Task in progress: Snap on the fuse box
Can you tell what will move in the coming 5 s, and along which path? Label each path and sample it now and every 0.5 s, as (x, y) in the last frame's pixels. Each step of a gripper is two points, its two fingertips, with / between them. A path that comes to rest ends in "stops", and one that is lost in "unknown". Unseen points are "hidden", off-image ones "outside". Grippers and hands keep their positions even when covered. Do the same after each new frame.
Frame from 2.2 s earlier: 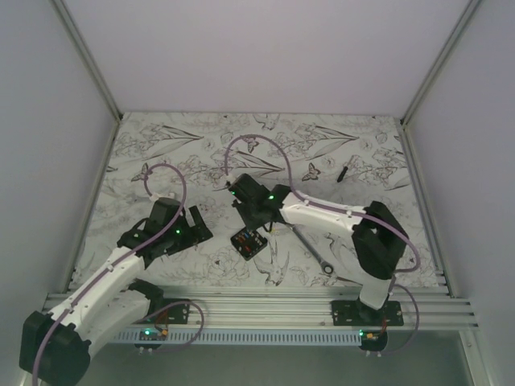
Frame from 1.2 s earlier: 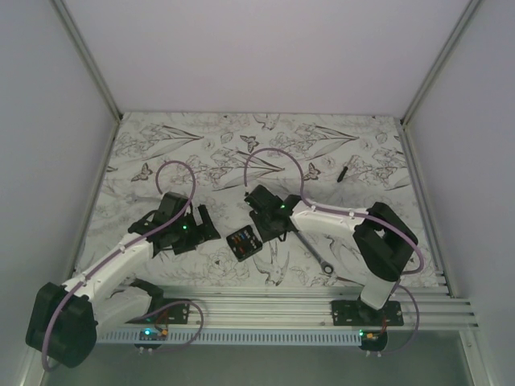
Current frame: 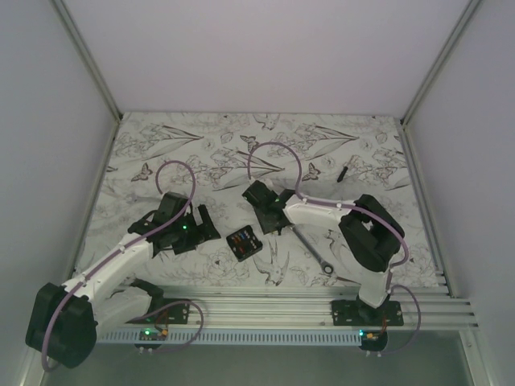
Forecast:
left gripper: (220, 238)/(196, 249) (221, 238)/(197, 249) (221, 238)/(197, 249) (221, 238)/(197, 249) (223, 237)/(199, 248) (229, 235)/(207, 245) (240, 229)/(226, 238) (243, 220)/(235, 229) (241, 221)/(234, 229) stops
right gripper: (265, 234)/(278, 229) (266, 236)/(278, 231) (266, 235)/(278, 231) (267, 234)/(277, 230) (268, 232)/(276, 229) (264, 228)/(270, 227) (246, 214)/(249, 218) (239, 211)/(242, 215) (236, 213)/(239, 217) (234, 213)/(240, 221) (239, 214)/(249, 224)

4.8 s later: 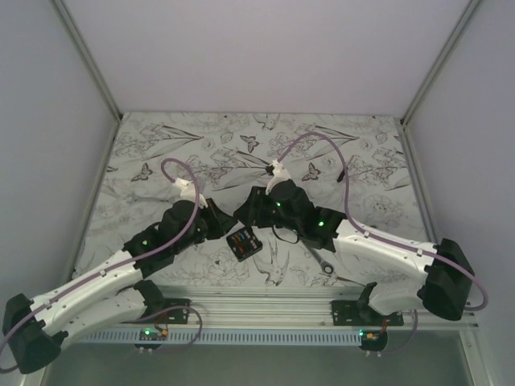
small yellow fuse: hidden (240, 224) (248, 231) (249, 235) (249, 234) (248, 231) hidden hidden hidden hidden hidden
left gripper: (237, 221)/(234, 224) (239, 227)/(237, 230) (246, 233)/(244, 237) (247, 236)/(245, 239) (248, 236)/(244, 242) (241, 235)/(234, 246) (221, 233)/(212, 247) (210, 231)/(201, 242) (208, 232)/(192, 242) stops
right gripper: (233, 214)/(242, 224) (247, 215)/(258, 223) (252, 224)/(253, 236) (252, 230)/(253, 239) (251, 231)/(252, 237) (248, 230)/(250, 234) (245, 233)/(249, 237) (240, 238)/(244, 241) (238, 243)/(242, 245) stops

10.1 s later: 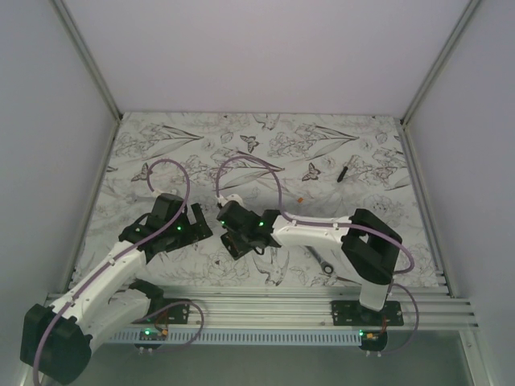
left gripper: (213, 235)/(194, 244) (214, 235)/(194, 246) (214, 236)/(194, 248) (216, 237)/(196, 249) (220, 238)/(205, 248) (224, 240)/(214, 248) (226, 242)/(219, 250) (226, 244)/(222, 250) stops

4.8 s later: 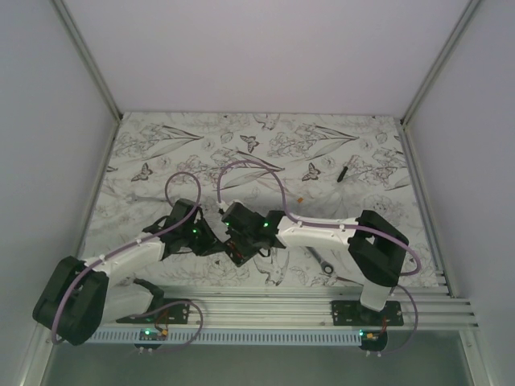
left gripper: (226, 246)/(223, 251) (225, 246)/(222, 251) (225, 246)/(222, 251) (224, 245)/(220, 250) (223, 244)/(220, 249) (223, 244)/(220, 249) (222, 245)/(219, 250) (221, 245)/(217, 250) (221, 242)/(217, 247) (223, 237)/(218, 243) (222, 233)/(211, 242)

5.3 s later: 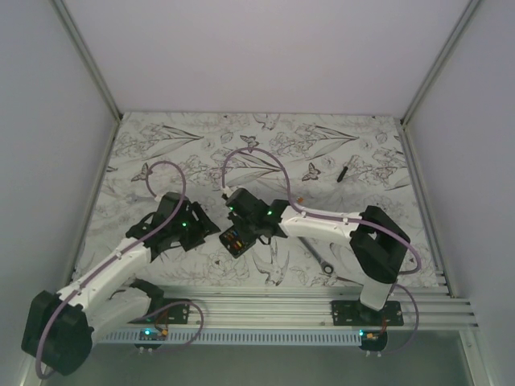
left gripper: (220, 231)/(205, 242) (218, 234)/(200, 246) (217, 238)/(197, 250) stops

